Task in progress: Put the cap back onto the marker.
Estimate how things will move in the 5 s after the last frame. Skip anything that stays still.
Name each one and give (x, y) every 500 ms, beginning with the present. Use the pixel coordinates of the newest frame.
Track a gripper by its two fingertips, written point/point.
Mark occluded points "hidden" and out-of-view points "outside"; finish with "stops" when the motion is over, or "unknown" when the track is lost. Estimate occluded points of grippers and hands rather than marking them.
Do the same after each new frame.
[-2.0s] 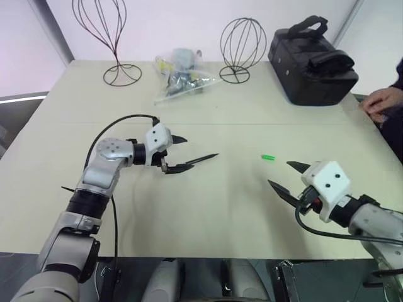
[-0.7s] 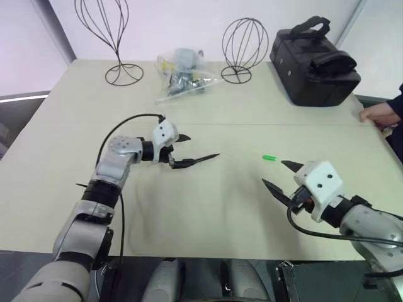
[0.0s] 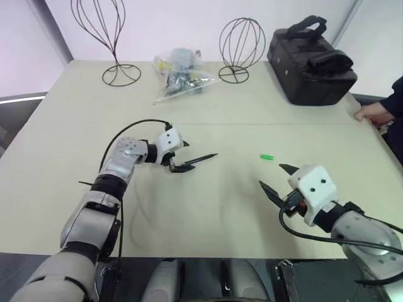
black marker: (199, 159) (199, 159) (200, 159) (211, 154) (208, 157) (202, 156) (200, 154) (200, 152) (201, 150) (218, 154) (229, 157)
left gripper: (190, 145)/(196, 167) (189, 147)/(194, 169) (192, 159)/(193, 162) (202, 154)/(203, 157) (200, 154)/(200, 159) (193, 155)/(194, 159) (191, 154)/(192, 158) (191, 151)/(192, 155) (191, 150)/(192, 154) (209, 151)/(209, 156) (222, 153)/(221, 158)
right gripper: (278, 165)/(259, 181) (279, 164)/(259, 180) (278, 163)/(258, 179) (286, 154)/(266, 171) (273, 155)/(261, 171) (270, 150)/(262, 166) (269, 149)/(261, 165) (268, 151)/(262, 162) (266, 155)/(264, 159) (263, 158)/(260, 162) (262, 155)/(261, 161)

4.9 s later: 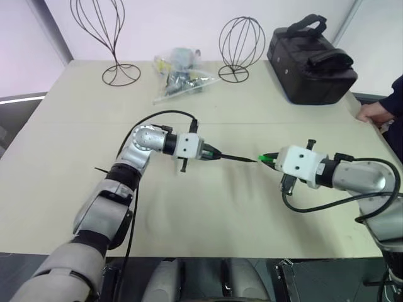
green marker cap: (266, 159) (265, 162) (262, 160) (261, 160) (263, 162) (263, 161) (259, 161) (256, 158) (254, 155) (253, 157) (253, 159)
right gripper: (263, 155)/(261, 160) (262, 158)/(260, 164) (259, 156)/(257, 162) (258, 155)/(256, 162) (260, 158)/(258, 164) (260, 158)/(258, 164) (256, 157)/(254, 163) (253, 154)/(251, 161) (251, 152)/(249, 158) (250, 153)/(249, 160) (250, 156)/(249, 162)

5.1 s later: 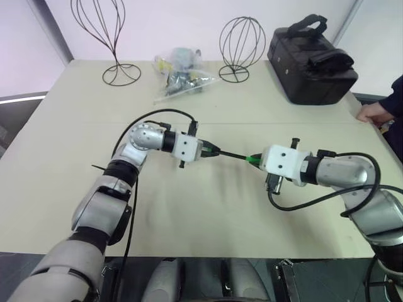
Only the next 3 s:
black marker: (227, 154) (225, 152) (230, 151) (227, 148) (212, 142) (184, 150) (161, 172)
green marker cap: (253, 160) (251, 157) (256, 156) (251, 151) (232, 138) (200, 137) (173, 159)
left gripper: (221, 150)/(220, 155) (220, 148)/(219, 153) (225, 147)/(223, 152) (220, 145)/(219, 150) (202, 142)/(203, 147) (178, 155)/(180, 159) (149, 172)/(167, 184)
right gripper: (250, 156)/(249, 162) (248, 153)/(247, 159) (250, 150)/(246, 168) (260, 152)/(253, 172) (281, 159)/(269, 177) (263, 164)/(248, 179) (242, 166)/(232, 186)

